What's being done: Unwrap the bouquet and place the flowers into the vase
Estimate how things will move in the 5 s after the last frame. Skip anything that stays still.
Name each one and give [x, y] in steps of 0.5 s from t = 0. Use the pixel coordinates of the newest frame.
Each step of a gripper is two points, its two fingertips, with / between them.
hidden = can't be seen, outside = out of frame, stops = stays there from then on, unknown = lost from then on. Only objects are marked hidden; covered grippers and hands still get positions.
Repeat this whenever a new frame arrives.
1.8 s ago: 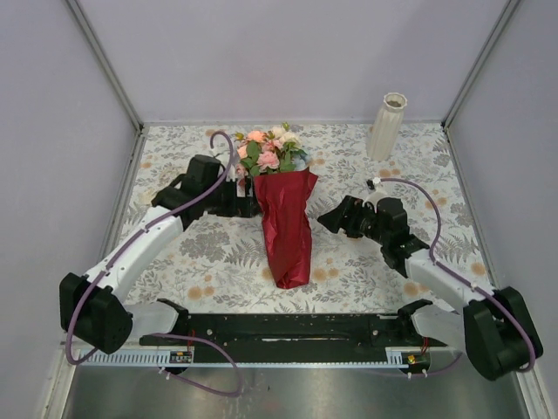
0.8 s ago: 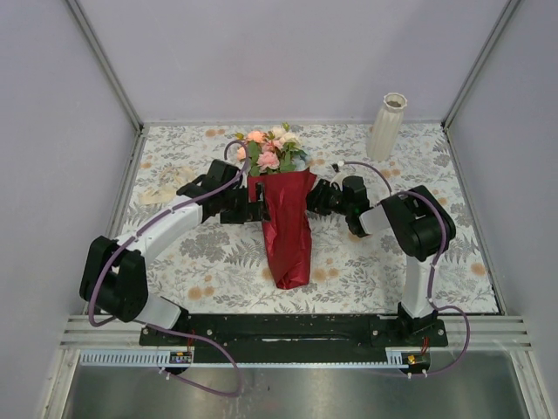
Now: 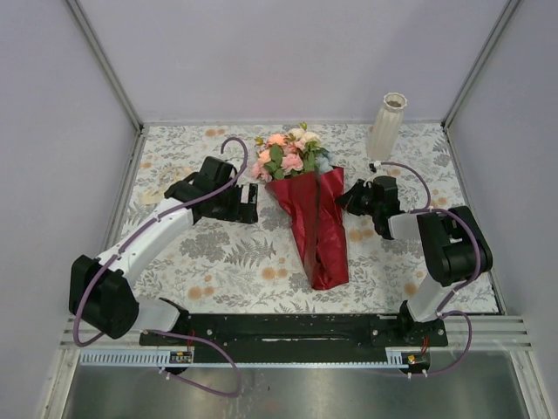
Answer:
red and brown wrapping paper: [316, 223] [329, 223] [330, 226] [308, 242] [301, 247] [301, 247] [300, 248] [301, 248] [306, 244] [315, 242] [319, 242]
large pink rose stem: [304, 196] [317, 198] stops
cream rose stem: [311, 185] [324, 187] stops
peach rose stem: [289, 189] [302, 189] stops
blue flower stem: [324, 200] [336, 202] stops
pale blush flower stem: [305, 194] [317, 196] stops
robot's left gripper: [229, 215]/[256, 219] [219, 219]/[247, 223] [202, 212]/[232, 214] [203, 198]/[233, 199] [223, 229]/[248, 230] [240, 240]/[261, 239] [247, 255]/[267, 249] [243, 252]/[264, 246] [242, 252]/[263, 245] [237, 248]/[259, 242] [248, 246]/[269, 241]
robot's right gripper: [336, 200]/[336, 200] [347, 194]/[352, 197] [334, 188]/[338, 190] [278, 223]/[281, 223] [270, 243]/[274, 242] [273, 213]/[285, 210] [284, 214]/[297, 208] [355, 193]/[355, 193] [417, 219]/[417, 219] [435, 204]/[446, 211] [389, 183]/[398, 188]

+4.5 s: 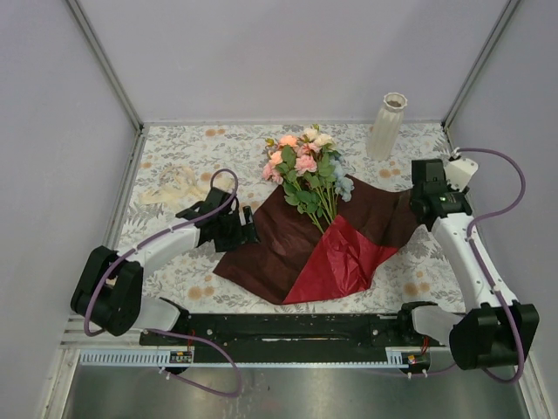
red and brown wrapping paper: [316, 242] [319, 242] [321, 244] [324, 245] [325, 245] [325, 245] [327, 244] [330, 240] [325, 232] [320, 228] [319, 228]
large pink rose stem: [317, 198] [317, 198] [317, 198] [317, 198] [317, 198] [317, 198] [317, 198] [317, 198] [314, 194] [312, 189] [312, 188]
peach rose stem: [302, 189] [302, 189] [302, 189] [302, 189] [302, 189] [302, 189] [302, 189] [302, 189] [299, 184] [299, 179] [299, 178]
blue flower stem: [336, 202] [336, 202] [336, 202] [336, 202] [336, 202] [336, 202] [336, 202] [336, 202] [333, 197] [331, 192] [331, 190]
small pink flower stem: [298, 205] [298, 205] [298, 205] [298, 205] [298, 205] [298, 205] [298, 205] [299, 204] [296, 198] [295, 191] [296, 189]
robot's left gripper: [237, 248]/[259, 242] [249, 246]/[269, 241] [242, 248]/[264, 244] [231, 227]/[254, 225] [225, 226]/[250, 225] [243, 204]/[265, 205] [260, 213]/[273, 214] [270, 202]/[270, 202] [266, 190]/[266, 190] [265, 177]/[268, 177] [238, 156]/[262, 151]
robot's right gripper: [434, 202]/[446, 209] [386, 185]/[394, 191] [393, 218]/[400, 222] [372, 197]/[380, 200] [338, 221]/[342, 221] [344, 233]/[350, 236] [373, 188]/[393, 195] [387, 176]/[406, 188] [381, 168]/[395, 179] [382, 158]/[393, 168] [352, 186]/[357, 189]

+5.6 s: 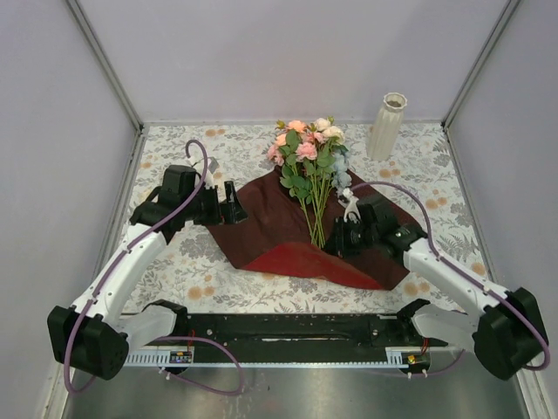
red and brown wrapping paper: [319, 230] [317, 247] [316, 258] stops
large pink rose stem: [312, 188] [312, 188] [312, 188] [312, 188] [312, 188] [316, 186] [319, 172] [340, 131] [384, 65] [403, 36] [414, 29]
robot's left gripper: [222, 217]/[247, 215] [224, 222]/[249, 220] [216, 224]/[242, 225] [202, 218]/[230, 221] [201, 218]/[230, 222] [200, 218]/[229, 221] [199, 217]/[228, 220] [194, 216]/[224, 219] stops
robot's right gripper: [320, 254]/[322, 254] [333, 294]/[334, 295] [334, 272]/[339, 272] [316, 191]/[326, 190] [308, 184]/[318, 181] [315, 188]/[318, 187] [317, 176]/[319, 175] [323, 147]/[325, 146] [382, 65]/[385, 64] [416, 12]/[419, 11] [411, 30]/[414, 29]

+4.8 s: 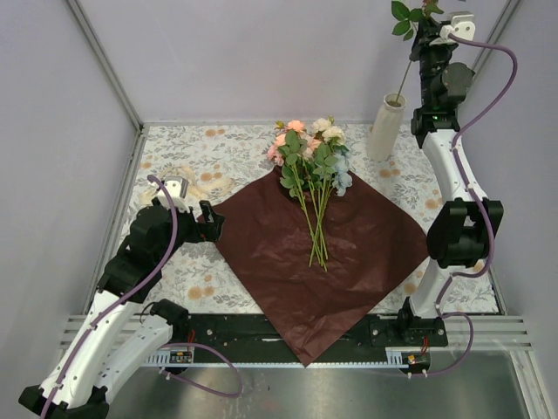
large pink rose stem: [417, 17] [410, 52] [407, 61] [405, 64] stops
cream rose stem: [324, 176] [324, 176] [324, 176] [324, 176] [324, 176] [325, 175] [326, 174] [329, 166] [341, 121] [374, 72] [413, 28]
robot's left gripper: [192, 213]/[223, 216] [193, 213]/[223, 216] [194, 214]/[224, 217] [198, 216]/[227, 219] [205, 223]/[233, 228] stops
robot's right gripper: [421, 15]/[424, 15] [396, 62]/[399, 61] [396, 81]/[412, 82] [379, 125]/[391, 129] [332, 187]/[341, 190] [323, 180]/[330, 183] [321, 186]/[325, 187] [325, 176]/[326, 176] [329, 162]/[329, 162] [356, 97]/[356, 97] [407, 42]/[407, 42]

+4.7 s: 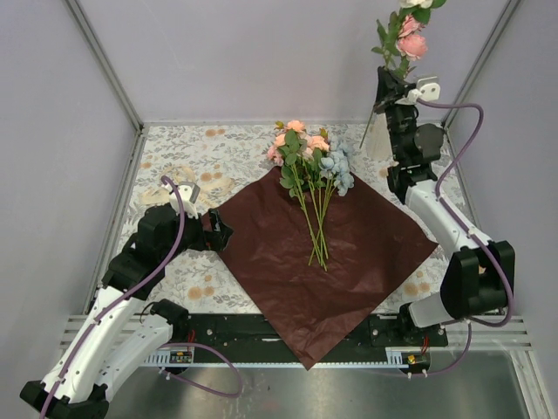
cream rose stem: [398, 48] [427, 11] [417, 20] [412, 45] [417, 75] [418, 86] stops
robot's right gripper: [382, 66]/[382, 66] [423, 16]/[423, 16] [414, 27]/[414, 27] [401, 61]/[403, 61] [397, 88]/[413, 87] [395, 113]/[409, 115] [379, 169]/[387, 173] [327, 193]/[335, 195] [302, 191]/[310, 191] [299, 190]/[307, 190] [298, 193]/[304, 192]

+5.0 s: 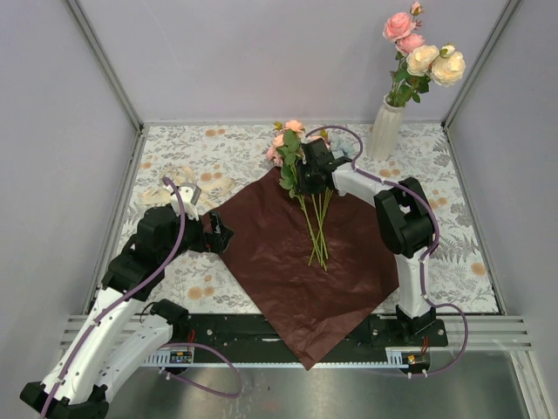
peach rose stem: [298, 178] [301, 168] [307, 132] [328, 66] [366, 24] [391, 16] [392, 24] [391, 56] [390, 81] stops
robot's right gripper: [298, 193]/[303, 192] [301, 188]/[302, 188] [304, 169]/[305, 169] [325, 94]/[326, 93] [370, 39]/[372, 38] [394, 23]/[396, 23] [393, 39]/[394, 38] [387, 75]/[391, 74] [381, 108]/[397, 108] [362, 151]/[374, 154] [318, 198]/[326, 199]

